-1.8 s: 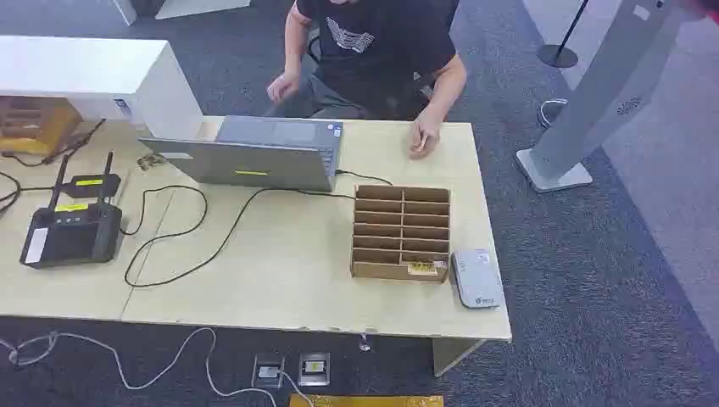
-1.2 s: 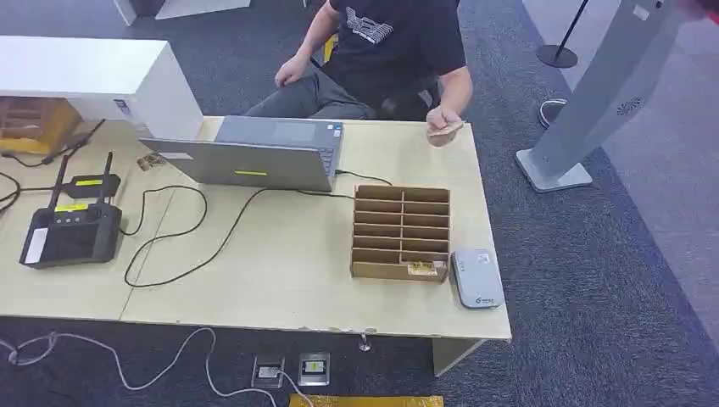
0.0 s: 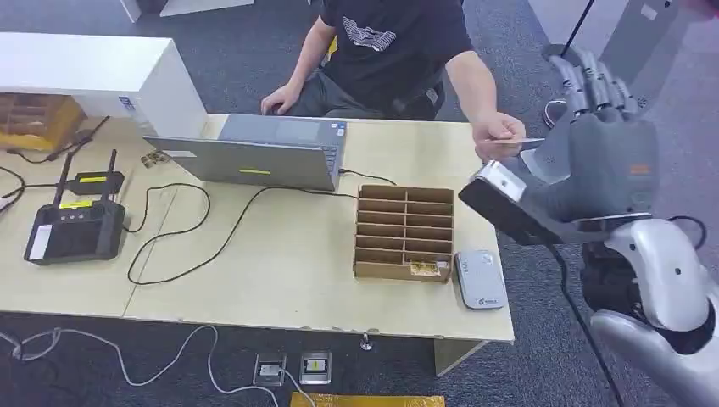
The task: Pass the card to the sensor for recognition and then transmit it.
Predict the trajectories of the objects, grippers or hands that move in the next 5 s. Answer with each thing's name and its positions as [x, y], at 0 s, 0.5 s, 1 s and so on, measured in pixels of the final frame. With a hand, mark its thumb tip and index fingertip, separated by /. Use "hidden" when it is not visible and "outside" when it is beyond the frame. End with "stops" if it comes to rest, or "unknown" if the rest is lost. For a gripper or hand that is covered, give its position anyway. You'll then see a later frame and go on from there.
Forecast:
beige card: [512, 142] [471, 192] [462, 206] [463, 205] [485, 203] [516, 210] [528, 229] [528, 249] [499, 257] [477, 268] [479, 275]
black smartphone: hidden hidden hidden hidden hidden hidden hidden [330, 64] [372, 88] [396, 105] [404, 111]
human hand on the left: [280, 112]/[264, 114] [278, 112]/[262, 114] [277, 112]/[262, 114] [276, 112]/[262, 114] [302, 85]/[292, 89] [321, 71]/[315, 76] [327, 61]/[320, 67] [336, 58]/[328, 65] [370, 79]/[363, 92] [392, 96]/[384, 111] [399, 105]/[390, 118]
human hand on the right: [507, 136]/[483, 147] [469, 180]/[448, 183] [462, 194]/[443, 195] [463, 196]/[445, 198] [437, 121]/[425, 129] [388, 116]/[382, 130] [379, 123]/[374, 139] [383, 122]/[378, 138] [396, 101]/[393, 116] [409, 100]/[410, 114] [417, 108]/[419, 119]
five-fingered robot hand: [520, 154]/[553, 57] [466, 203]/[478, 113] [456, 216]/[459, 137] [461, 212]/[458, 165] [488, 206]/[480, 192] [523, 212]/[513, 202] [533, 233]/[525, 221] [529, 254]/[524, 242] [502, 262]/[495, 252] [479, 272]/[472, 263] [480, 280]/[473, 273]

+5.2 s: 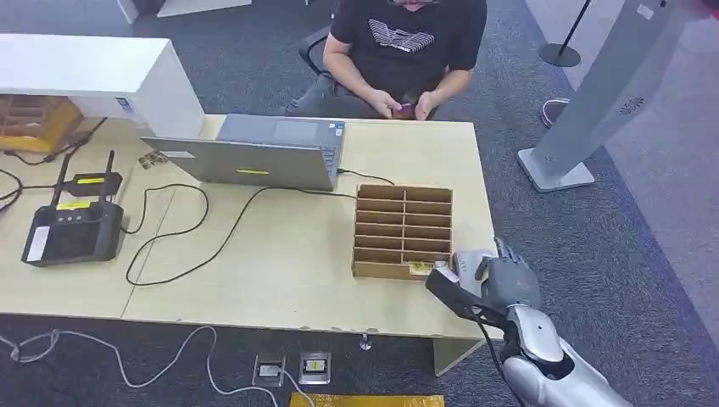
beige card: [485, 277] [502, 279] [498, 269] [494, 227] [491, 166] [431, 161] [419, 165] [415, 166] [419, 166] hidden hidden
human hand on the left: [400, 108]/[391, 118] [397, 108]/[389, 118] [399, 105]/[392, 118] [398, 105]/[391, 118] [394, 103]/[388, 118] [393, 105]/[386, 118] [389, 108]/[384, 119] [381, 111]/[376, 118] [384, 109]/[379, 118] [395, 106]/[382, 118] [396, 106]/[383, 119]
human hand on the right: [419, 109]/[420, 119] [416, 110]/[417, 119] [418, 109]/[421, 118] [417, 111]/[421, 118] [409, 107]/[413, 118] [425, 94]/[427, 115] [420, 98]/[428, 112] [393, 151]/[409, 168] [408, 148]/[417, 166] [445, 135]/[455, 150] [449, 136]/[459, 148]
five-fingered robot hand: [485, 282]/[477, 277] [503, 286]/[495, 279] [498, 276]/[489, 269] [497, 236]/[484, 226] [491, 177]/[475, 161] [442, 165]/[430, 151] [425, 170]/[413, 156] [417, 172]/[409, 161] [419, 175]/[417, 159] [406, 183]/[429, 123] [446, 208]/[462, 141]

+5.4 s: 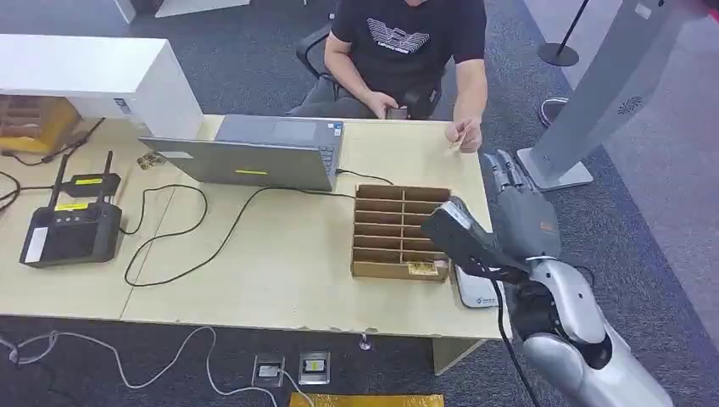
beige card: [456, 143] [448, 146] [429, 159] [425, 158] stops
human hand on the right: [453, 136]/[462, 147] [447, 137]/[456, 148] [435, 152]/[439, 161] [429, 151]/[431, 160] [424, 151]/[423, 160] stops
five-fingered robot hand: [477, 227]/[488, 155] [494, 304]/[518, 201] [448, 297]/[485, 230] [432, 306]/[466, 242] [417, 314]/[446, 253] [409, 314]/[438, 255] [404, 311]/[431, 253] [403, 309]/[424, 250] [401, 306]/[421, 246] [408, 300]/[428, 242] [415, 295]/[436, 238]

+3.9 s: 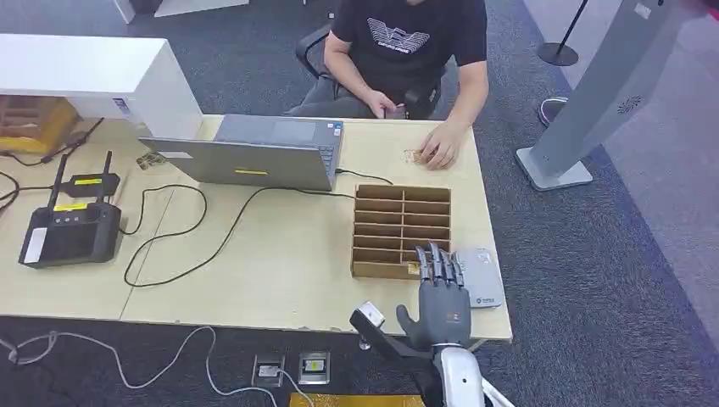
gold patterned card: [422, 269] [422, 269] [422, 269] [422, 269] [422, 269] [422, 269] [422, 269] [417, 269] [418, 268] [448, 190] [447, 165]
five-fingered robot hand: [400, 307]/[419, 247] [407, 301]/[427, 243] [414, 296]/[434, 238] [418, 291]/[439, 235] [413, 292]/[431, 236] [408, 293]/[424, 236] [413, 289]/[425, 243] [422, 274]/[425, 261] [422, 274]/[425, 261] [446, 201]/[445, 185] [440, 172]/[438, 152]

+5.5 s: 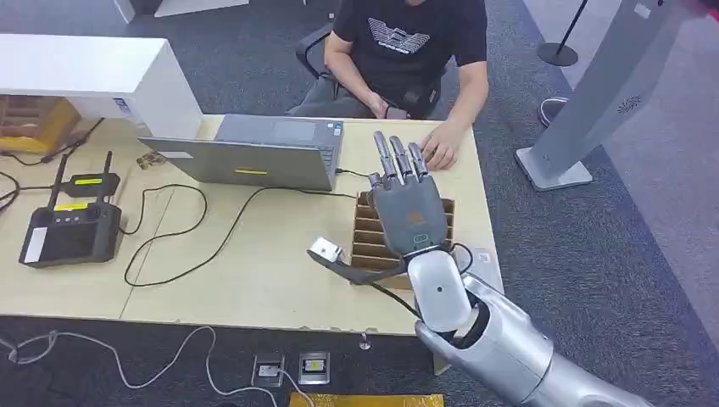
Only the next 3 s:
human hand on the right: [420, 150]/[422, 161] [406, 136]/[414, 153] [405, 130]/[416, 149] [445, 147]/[453, 162] [441, 146]/[446, 160] [418, 144]/[419, 157] [412, 150]/[415, 161]
five-fingered robot hand: [376, 196]/[373, 178] [381, 185]/[378, 168] [393, 174]/[390, 159] [428, 166]/[428, 149] [442, 174]/[451, 138] [490, 180]/[529, 118] [562, 171]/[627, 112]

